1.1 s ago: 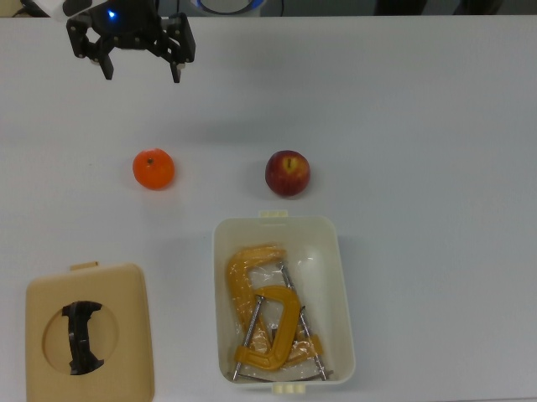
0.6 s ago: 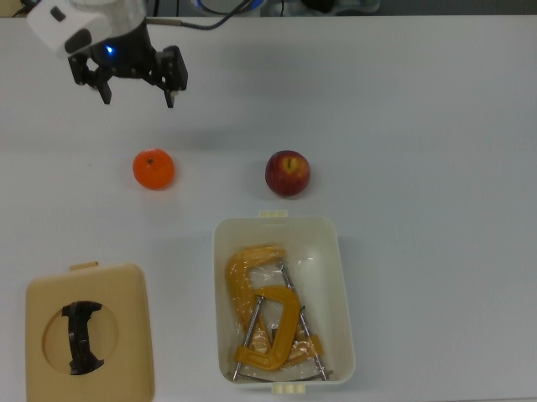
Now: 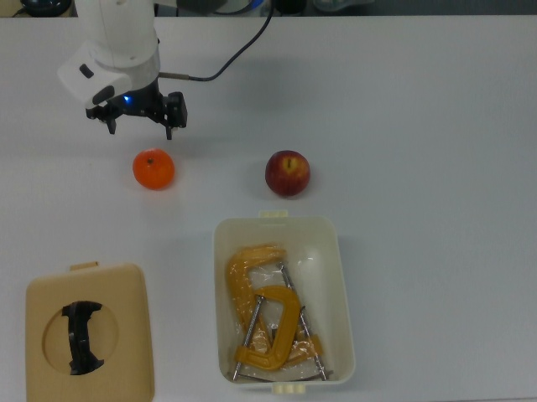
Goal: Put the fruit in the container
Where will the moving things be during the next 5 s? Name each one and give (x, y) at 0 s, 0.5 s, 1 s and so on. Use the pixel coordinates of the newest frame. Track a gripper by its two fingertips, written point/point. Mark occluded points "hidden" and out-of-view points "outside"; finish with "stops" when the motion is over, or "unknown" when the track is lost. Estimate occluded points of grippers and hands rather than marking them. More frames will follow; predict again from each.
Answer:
orange: (154, 169) (154, 169) (152, 172) (141, 174) (209, 213) (284, 276) (301, 270) (310, 270) stops
red apple: (288, 173) (288, 173) (288, 173) (288, 173) (288, 173) (288, 173) (288, 173) (288, 173) (288, 175) (287, 177) (294, 163)
gripper: (117, 132)/(169, 137) (127, 163)/(175, 171) (138, 170)/(177, 178) (125, 170)/(168, 185) (195, 205)/(235, 226) (238, 213)/(287, 241) (260, 174)/(316, 184) (268, 145)/(319, 148) (269, 157)/(316, 160) (264, 172)/(308, 178) (274, 160)/(324, 167)

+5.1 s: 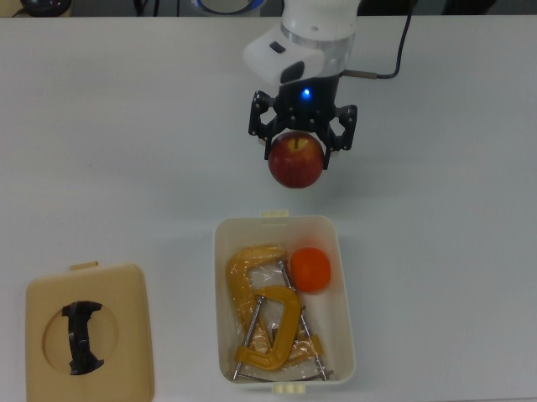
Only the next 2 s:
red apple: (296, 159) (263, 217) (248, 269) stops
gripper: (272, 157)/(323, 166) (234, 208)/(283, 228) (229, 220)/(282, 246) (226, 160)/(283, 172) (154, 95)/(214, 105)

